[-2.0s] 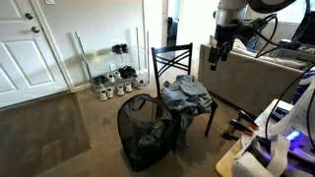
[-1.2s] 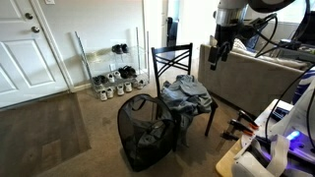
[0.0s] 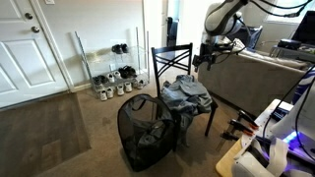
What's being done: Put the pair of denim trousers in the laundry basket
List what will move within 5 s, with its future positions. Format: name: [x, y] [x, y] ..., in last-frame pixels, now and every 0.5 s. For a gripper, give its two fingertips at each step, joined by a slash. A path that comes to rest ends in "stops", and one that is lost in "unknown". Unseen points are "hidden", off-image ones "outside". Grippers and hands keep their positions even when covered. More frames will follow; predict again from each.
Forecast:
gripper: [208, 70]/[197, 72] [202, 72]/[191, 74] [200, 74]/[189, 76] [200, 74]/[189, 76] [197, 76]/[187, 77] [194, 84]/[184, 84] [192, 87]/[183, 87] [188, 90]/[178, 89] [182, 90]/[172, 90] [186, 90]/[177, 92] [186, 90]/[178, 92]

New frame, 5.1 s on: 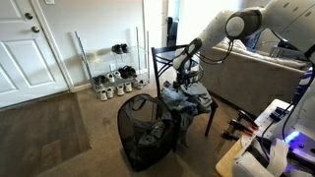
blue denim trousers: [185, 95] [185, 95] [185, 95] [185, 95] [185, 95] [185, 95] [184, 93] [183, 92] [183, 89] [183, 86] [185, 82]
gripper: [186, 90]/[178, 92] [182, 93]/[173, 96] [179, 98]/[171, 102] [180, 97]/[174, 101] [178, 98]/[175, 100] [176, 97]/[175, 98] [174, 93]/[173, 93] [175, 87]/[174, 88] [181, 79]/[180, 79] [184, 70]/[183, 71] [186, 61]/[184, 62]

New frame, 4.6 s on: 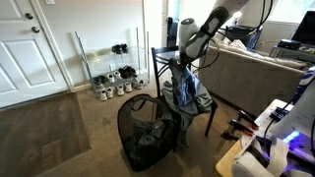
blue denim trousers: [184, 85] [185, 82] [186, 79] [188, 71] [191, 63] [189, 46] [182, 37] [178, 33] [174, 30] [170, 27] [159, 29]
gripper: [185, 68]/[184, 69] [186, 60]/[184, 61] [186, 60]/[185, 61] [186, 60]/[185, 61] [191, 36]/[190, 37] [192, 5]/[191, 7] outside outside outside outside outside

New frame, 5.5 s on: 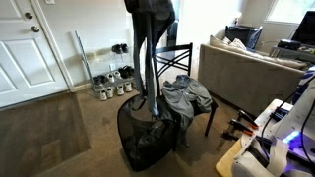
blue denim trousers: [150, 31] [147, 37] [148, 39] [150, 40] [152, 41] [150, 40] [155, 45] [159, 48] [154, 54] [145, 68] [146, 95]
gripper: outside outside outside outside outside outside outside outside outside [141, 5]/[141, 8] [142, 19]/[142, 21]

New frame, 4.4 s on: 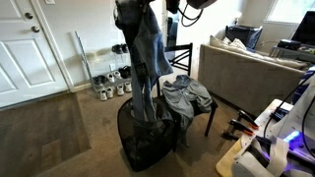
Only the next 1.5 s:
blue denim trousers: [145, 63] [146, 90] [146, 116] [147, 138]
gripper: [142, 3]/[142, 6] [141, 15]/[141, 18] [145, 28]/[145, 30] [146, 26]/[146, 33]

